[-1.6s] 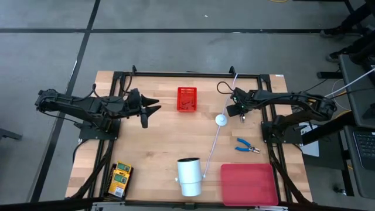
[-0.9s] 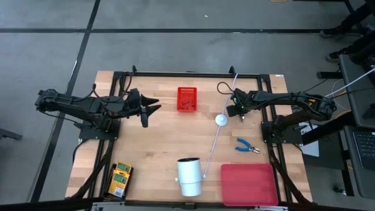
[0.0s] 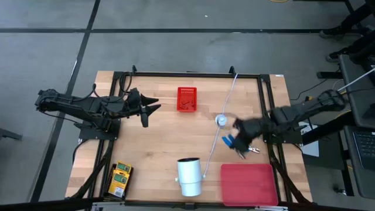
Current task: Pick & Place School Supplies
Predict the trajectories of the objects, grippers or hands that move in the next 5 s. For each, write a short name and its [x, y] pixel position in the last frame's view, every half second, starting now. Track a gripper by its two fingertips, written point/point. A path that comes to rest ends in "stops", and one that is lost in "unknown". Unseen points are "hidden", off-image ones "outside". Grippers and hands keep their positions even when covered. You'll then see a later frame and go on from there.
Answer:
blue-handled pliers: [233, 146] [251, 177] [249, 180] [247, 183] stops
blue-handled pliers: [246, 147] [246, 147] [246, 147] [246, 147] [246, 147] [246, 147] [246, 147] [246, 147] [246, 148] [244, 153] [242, 159]
robot's right gripper: [229, 146]/[230, 145] [249, 181]/[250, 180] [247, 187]/[247, 186] [244, 188]/[245, 183] [233, 189]/[234, 184] [225, 147]/[227, 143] [239, 135]/[242, 131] [243, 143]/[246, 139] [244, 144]/[246, 140] [245, 141]/[246, 140] [227, 135]/[227, 135]

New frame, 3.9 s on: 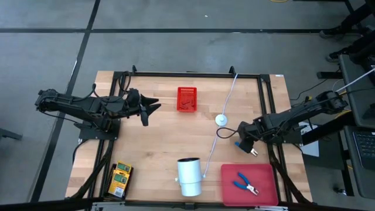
blue-handled pliers: [246, 147] [244, 152] [243, 157] [242, 166] [245, 183] [242, 184] [238, 188] stops
robot's left gripper: [159, 100]/[161, 104] [159, 100]/[161, 104] [159, 100]/[161, 104] [159, 100]/[161, 104] [158, 101]/[160, 105] [158, 101]/[160, 106] [155, 112]/[156, 117] [162, 106]/[162, 111] [142, 103]/[142, 108] [144, 109]/[144, 115] [149, 122]/[148, 127]
robot's right gripper: [245, 144]/[247, 140] [245, 142]/[246, 140] [231, 136]/[232, 136] [237, 163]/[237, 162] [243, 179]/[243, 179] [241, 180]/[242, 179] [234, 178]/[239, 173] [237, 154]/[240, 150] [235, 146]/[238, 143] [234, 141]/[237, 138] [232, 143]/[235, 139]

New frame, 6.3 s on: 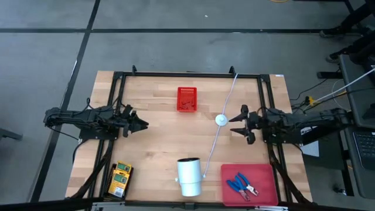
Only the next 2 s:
robot's right gripper: [230, 129]/[229, 121] [235, 127]/[234, 120] [239, 136]/[236, 128] stops

